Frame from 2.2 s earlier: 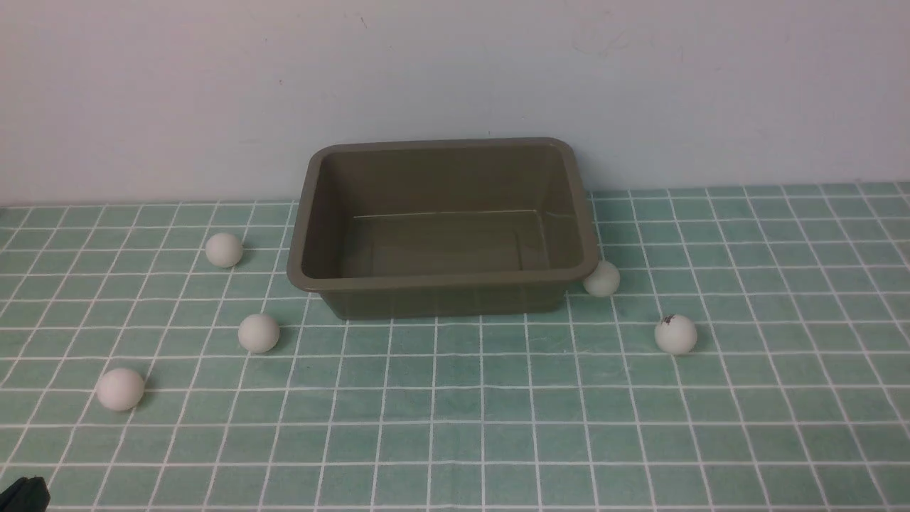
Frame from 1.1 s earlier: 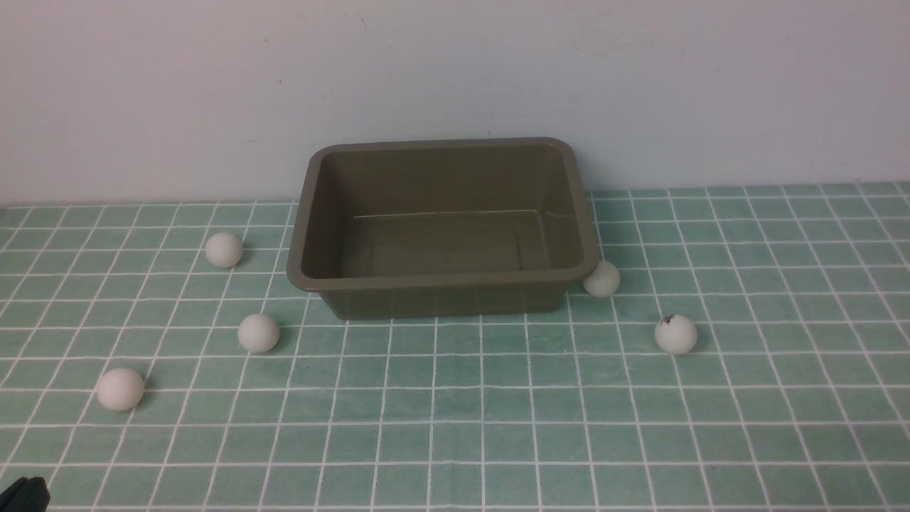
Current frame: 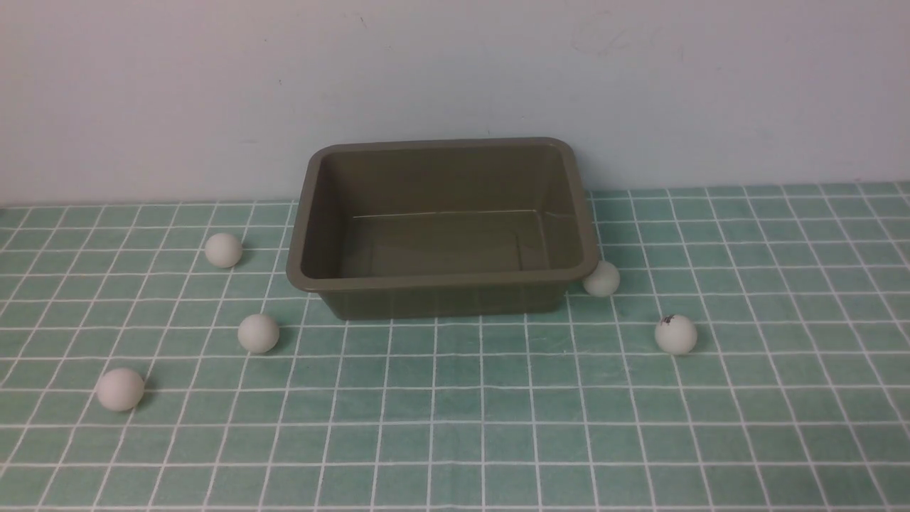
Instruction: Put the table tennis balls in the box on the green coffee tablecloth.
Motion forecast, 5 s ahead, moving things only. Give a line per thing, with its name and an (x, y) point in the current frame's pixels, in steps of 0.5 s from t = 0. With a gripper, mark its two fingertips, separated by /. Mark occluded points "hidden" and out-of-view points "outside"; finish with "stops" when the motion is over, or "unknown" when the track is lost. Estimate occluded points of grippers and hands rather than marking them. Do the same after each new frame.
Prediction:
white table tennis ball: (121, 390) (121, 390) (121, 390) (121, 390) (121, 390) (117, 378) hidden hidden (418, 267) (432, 261) (444, 258)
robot's left gripper: outside (150, 253)/(150, 253) (73, 266)/(95, 269) (100, 306)/(168, 309) (123, 342)/(178, 340) (140, 223)/(183, 221) (398, 172)/(431, 174) (365, 94)/(419, 107) (210, 158)/(263, 160) (232, 181)/(281, 184) (240, 203)/(277, 206)

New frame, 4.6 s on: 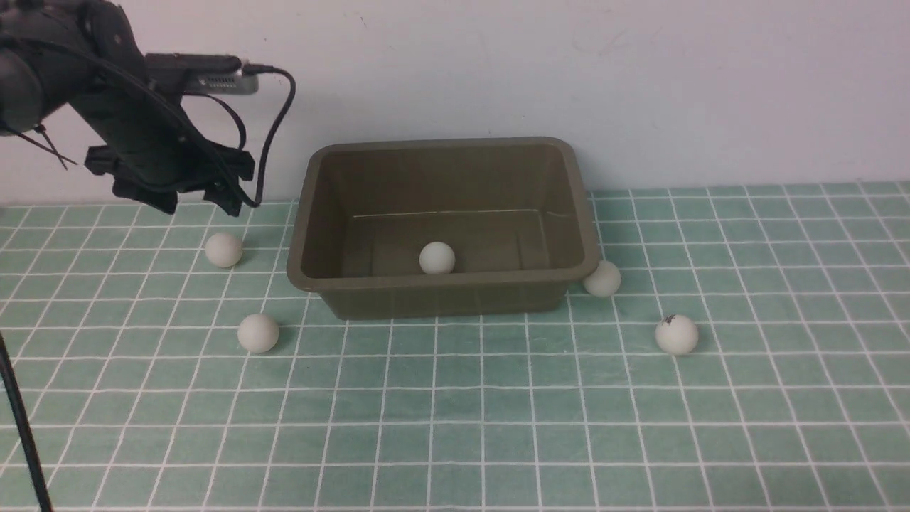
white table tennis ball: (223, 249) (223, 249) (223, 249) (209, 188) (278, 175) (403, 228) (416, 257) stops
robot's left gripper: (234, 185)/(282, 189) (235, 210)/(267, 213) (177, 137)/(216, 143) (381, 121)/(411, 129) (423, 169)/(463, 186) (342, 86)/(390, 108) (222, 181)/(274, 197) (227, 265)/(267, 293) (270, 243)/(301, 276) (283, 275)/(313, 303) (249, 290)/(269, 311)

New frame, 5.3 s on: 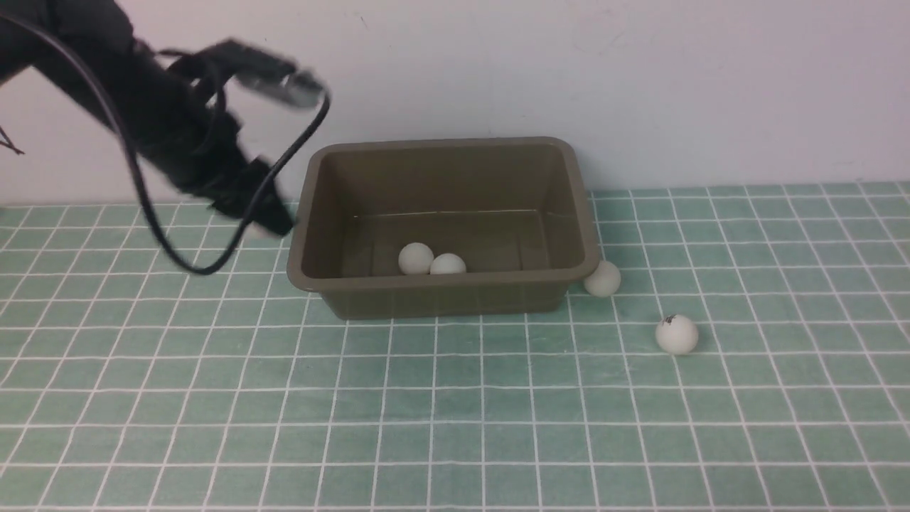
white table tennis ball: (448, 270) (450, 271) (474, 270) (491, 259) (496, 239) (499, 230) (501, 237) stops
white table tennis ball: (415, 259) (415, 259) (428, 248) (444, 240) (462, 243) stops
white table tennis ball: hidden (391, 238) (362, 258) stops
white table tennis ball: (675, 334) (675, 334) (675, 334) (675, 334) (675, 334) (675, 334) (675, 334) (675, 334) (677, 334) (677, 308) (618, 186)
robot's left gripper: (260, 183)/(285, 201) (417, 136)/(442, 150) (423, 109)/(444, 124) (250, 22)/(250, 22) outside outside outside (47, 35)/(47, 35) (53, 32)/(53, 32) (52, 31)/(52, 32) outside
robot's right gripper: outside outside outside outside (810, 236)/(810, 236) (750, 273)/(751, 272) (731, 281)/(744, 280) (702, 287)/(757, 278) (688, 320)/(741, 310) (690, 326)/(726, 319) (634, 176)/(668, 171)

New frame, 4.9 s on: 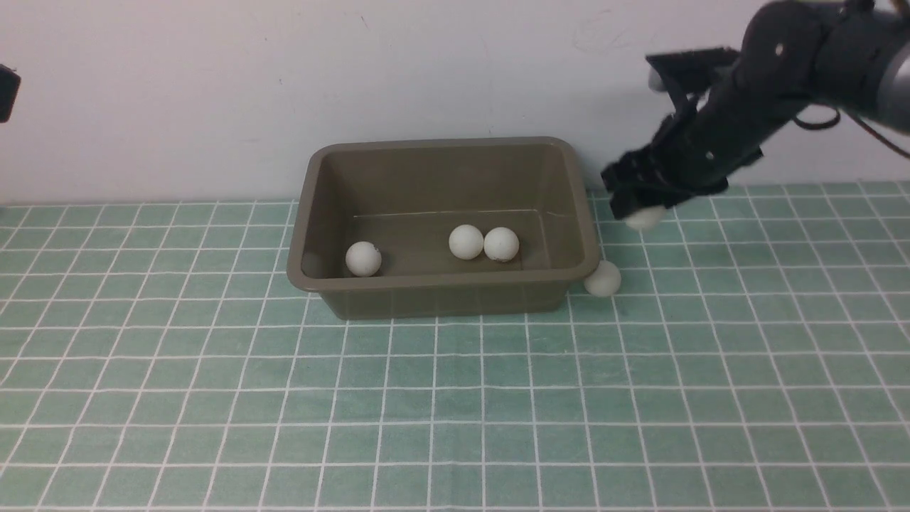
white table tennis ball: (466, 242) (466, 241) (465, 240) (459, 242) (455, 243) stops
white table tennis ball: (643, 210) (582, 214) (536, 250) (528, 232) (525, 235) (526, 247) (526, 248) (526, 246) (526, 246) (527, 245) (531, 239)
white table tennis ball: (601, 279) (601, 279) (601, 279) (601, 279) (601, 279) (601, 279) (601, 279) hidden (599, 220) (523, 161) (484, 214)
robot's left gripper: (3, 26)/(4, 26) outside outside outside outside outside outside outside outside outside outside
robot's right gripper: (666, 225)/(701, 219) (535, 217)/(563, 208) (562, 151)/(604, 123) (731, 223)/(751, 188) (661, 255)/(662, 208) (615, 264)/(622, 219) (611, 266)/(623, 233) (620, 257)/(630, 234) (533, 160)/(547, 136) (506, 181)/(534, 149) outside

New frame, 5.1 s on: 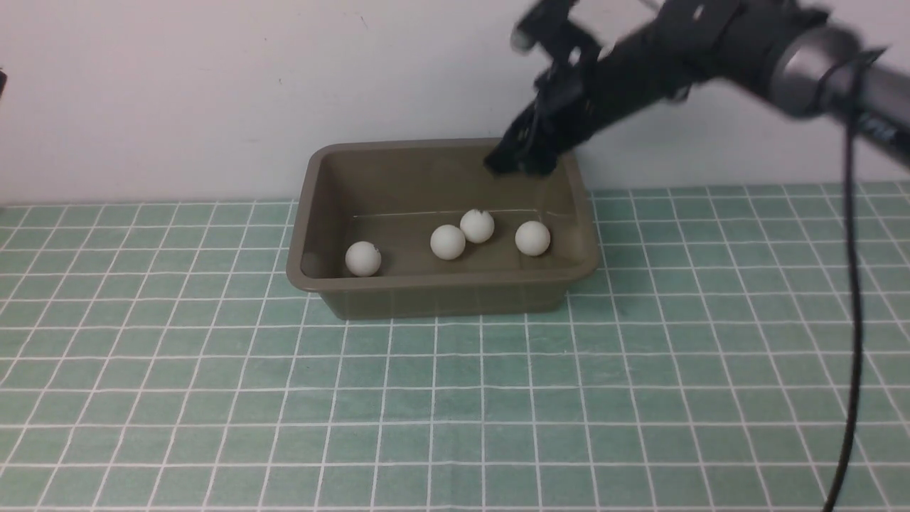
robot's left gripper: outside outside outside outside outside outside outside outside outside (33, 433)/(34, 433) (34, 446)/(35, 446)

